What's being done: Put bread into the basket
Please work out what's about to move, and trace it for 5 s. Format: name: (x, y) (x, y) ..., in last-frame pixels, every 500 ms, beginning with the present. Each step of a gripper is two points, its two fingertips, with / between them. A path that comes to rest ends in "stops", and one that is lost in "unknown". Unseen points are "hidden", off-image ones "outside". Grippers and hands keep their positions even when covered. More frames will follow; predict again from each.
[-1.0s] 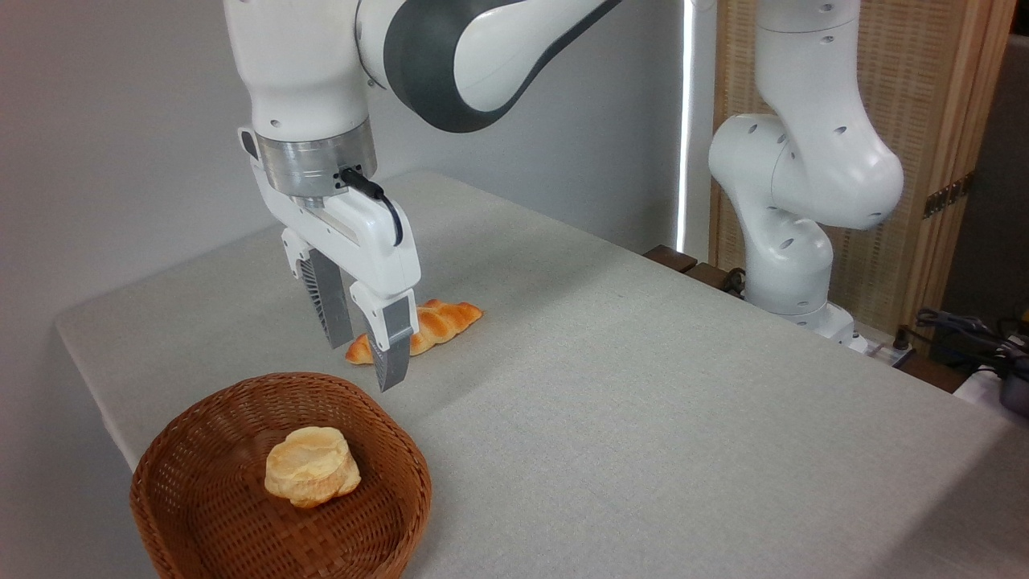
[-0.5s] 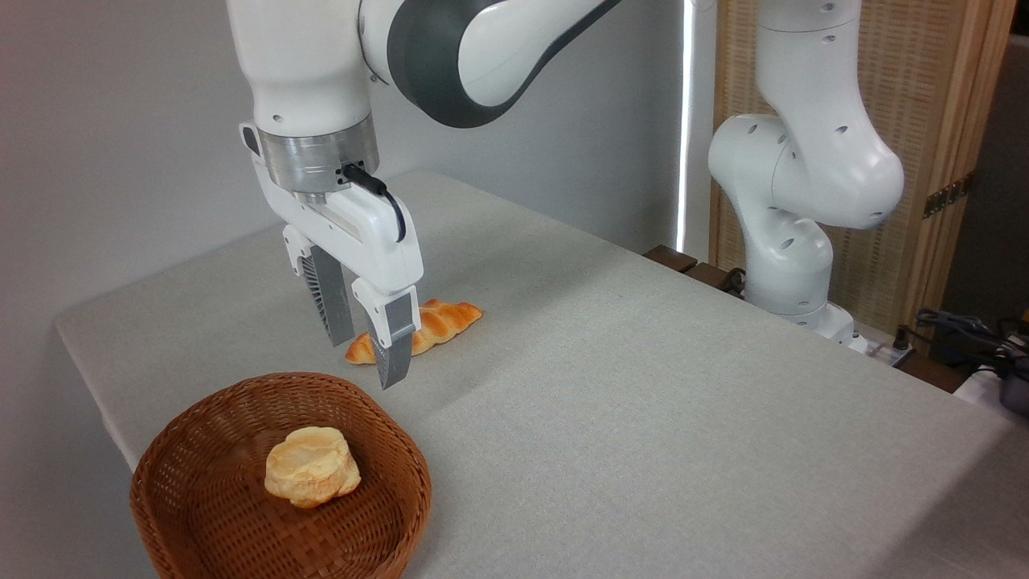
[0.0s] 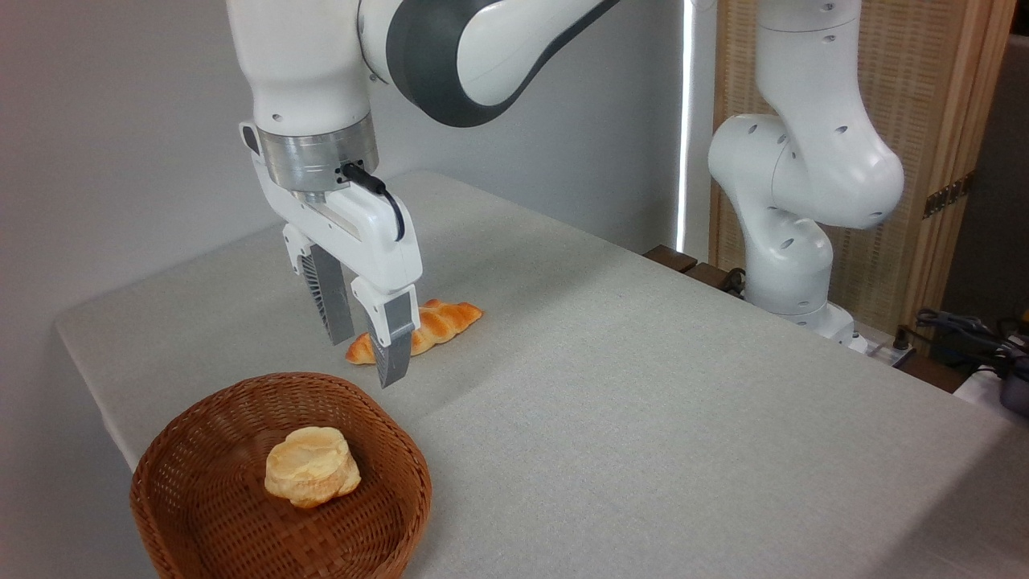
golden croissant: (413, 331) (413, 331) (413, 331) (413, 331) (408, 322) (404, 316) (404, 318) (405, 320) (403, 320) (400, 321) (390, 323)
robot gripper: (342, 339)/(394, 383) (370, 320)/(415, 360) (386, 317)/(421, 351) (402, 314)/(426, 341) (400, 317)/(420, 344) (396, 321)/(415, 350) (397, 324)/(412, 346) (398, 326)/(408, 341) (395, 325)/(405, 340) (392, 325)/(402, 339) (380, 324)/(392, 339)

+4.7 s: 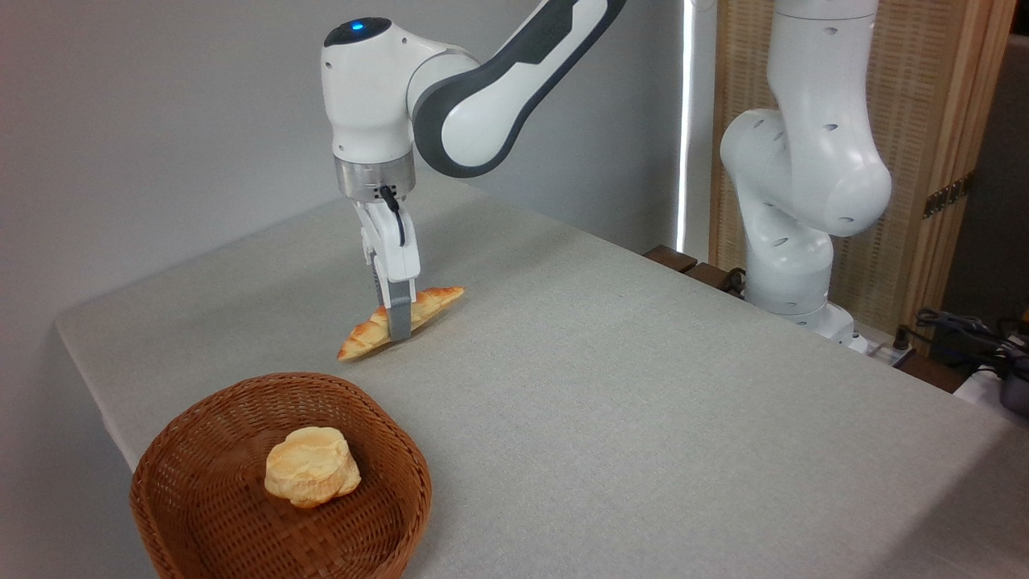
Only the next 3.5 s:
golden croissant: (399, 322) (384, 324) (356, 322) (326, 331) (273, 389) (236, 436) stops
robot gripper: (391, 325)/(400, 339) (373, 324)/(387, 338) (346, 320)/(361, 336) (314, 326)/(335, 347) (263, 351)/(293, 379) (226, 367)/(269, 407) (263, 353)/(317, 402) (318, 335)/(368, 378)

